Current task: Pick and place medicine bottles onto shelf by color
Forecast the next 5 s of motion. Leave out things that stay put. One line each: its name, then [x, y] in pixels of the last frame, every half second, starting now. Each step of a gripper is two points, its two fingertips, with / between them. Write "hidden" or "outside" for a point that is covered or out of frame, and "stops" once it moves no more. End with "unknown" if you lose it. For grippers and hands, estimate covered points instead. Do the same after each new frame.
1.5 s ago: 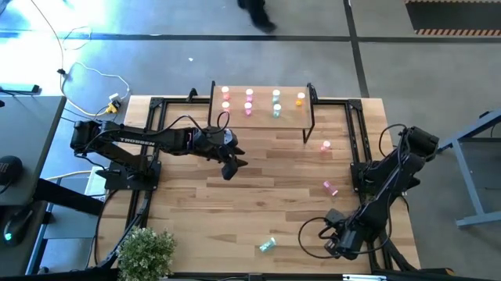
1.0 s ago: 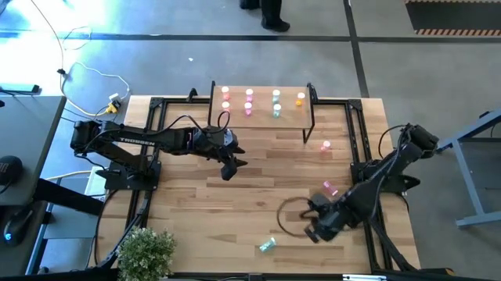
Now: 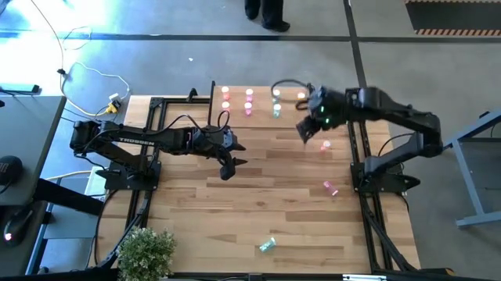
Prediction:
robot's right gripper: [303, 125]/[308, 122] [310, 109]/[315, 106] [305, 114]/[308, 111] [305, 107]/[308, 103] [300, 114]/[304, 110] stops

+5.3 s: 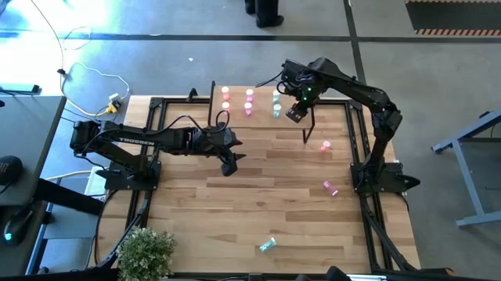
robot's left gripper: [242, 144]/[245, 155] [242, 145]/[245, 155] [242, 144]/[245, 156] [243, 147]/[245, 158] [244, 166]/[245, 177] [244, 185]/[245, 197] [235, 194]/[237, 207] [225, 207]/[225, 221] [236, 219]/[236, 233] [260, 227]/[261, 240] [267, 242]/[268, 255]
robot's right gripper: [299, 115]/[304, 110] [298, 110]/[304, 104] [305, 102]/[311, 97] [317, 115]/[325, 110] [314, 144]/[322, 142] [310, 151]/[317, 148] [305, 169]/[312, 165] [314, 181]/[322, 177] [312, 186]/[320, 181] [312, 180]/[320, 176] [311, 176]/[319, 172]

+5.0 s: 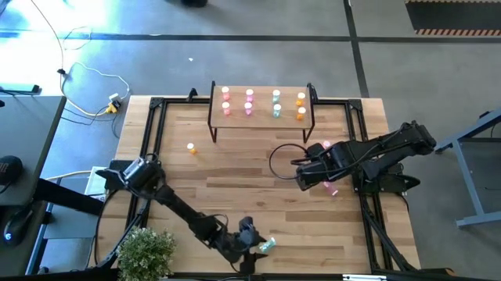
teal medicine bottle: [268, 244] [268, 245] [268, 243] [270, 241] [281, 227] [303, 194] [308, 158] [302, 133] stops
robot's left gripper: [267, 242]/[268, 255] [265, 238]/[266, 251] [264, 236]/[264, 245] [263, 239]/[263, 244] [276, 229]/[277, 234] [299, 196]/[300, 201] [307, 163]/[307, 167] [303, 140]/[302, 143] [303, 136]/[301, 139] stops
robot's right gripper: [311, 176]/[319, 172] [311, 175]/[319, 171] [311, 175]/[319, 171] [310, 175]/[318, 170] [310, 162]/[315, 156] [315, 153]/[317, 146] [311, 139]/[314, 130] [311, 128]/[315, 120] [300, 125]/[307, 118] [298, 127]/[303, 122] [299, 126]/[302, 123]

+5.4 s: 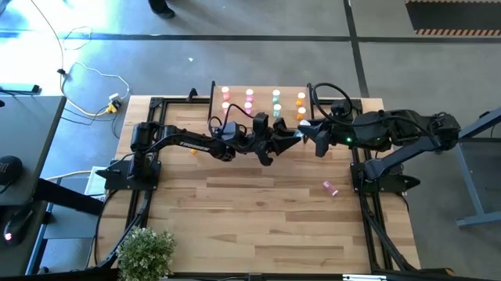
teal medicine bottle: [301, 130] [301, 130] [317, 111] [321, 100] [314, 99] [301, 115] [289, 131] [283, 133] [280, 126] [278, 122] [277, 118]
robot's left gripper: [303, 135]/[301, 139] [305, 137]/[303, 145] [303, 132]/[300, 140] [294, 113]/[296, 121] [275, 108]/[277, 117] [261, 124]/[263, 132] [247, 128]/[249, 135] stops
robot's right gripper: [299, 126]/[302, 123] [300, 125]/[303, 122] [315, 106]/[320, 103] [319, 94]/[324, 92] [308, 97]/[313, 94] [287, 114]/[291, 111] [279, 134]/[282, 131] [283, 125]/[287, 121] [273, 121]/[277, 117] stops

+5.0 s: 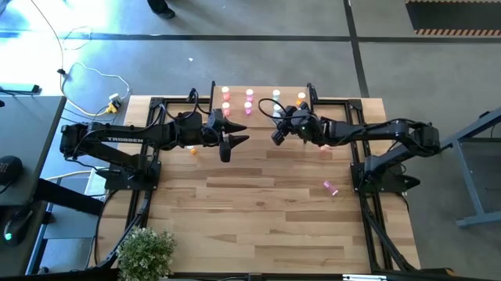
robot's left gripper: [246, 128]/[249, 136] [246, 128]/[249, 136] [246, 128]/[249, 136] [246, 128]/[249, 136] [246, 128]/[249, 136] [246, 128]/[249, 136] [246, 128]/[249, 136] [231, 134]/[234, 142] [207, 140]/[212, 147] [199, 151]/[205, 155] [198, 155]/[205, 158]
robot's right gripper: [272, 118]/[276, 114] [272, 118]/[276, 114] [272, 118]/[278, 113] [273, 118]/[279, 112] [273, 117]/[280, 112] [273, 117]/[279, 111] [274, 114]/[280, 108] [280, 107]/[287, 102] [286, 107]/[292, 100] [290, 104]/[296, 97] [292, 101]/[298, 94]

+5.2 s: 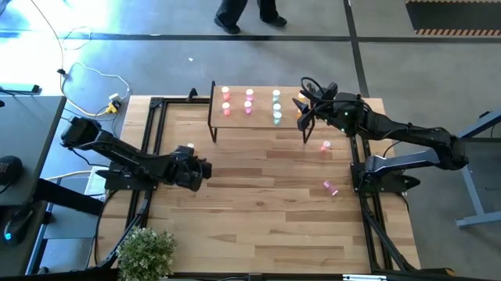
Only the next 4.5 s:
orange medicine bottle: [192, 148] [192, 148] [192, 148] [192, 148] hidden hidden hidden hidden [218, 166] [222, 160]
robot's left gripper: [198, 157]/[205, 159] [194, 162]/[201, 165] [190, 154]/[198, 158] [187, 149]/[195, 151] [188, 146]/[196, 148] [190, 147]/[194, 148] [193, 149]/[197, 150] [206, 161]/[209, 163] [222, 165]/[223, 169] [227, 161]/[227, 165]
robot's right gripper: [293, 99]/[299, 92] [301, 86]/[309, 80] [308, 79]/[316, 73] [308, 79]/[316, 72] [308, 79]/[316, 72] [308, 79]/[316, 72] [308, 80]/[316, 74] [308, 80]/[316, 74] [290, 102]/[295, 97] [270, 141]/[273, 135]

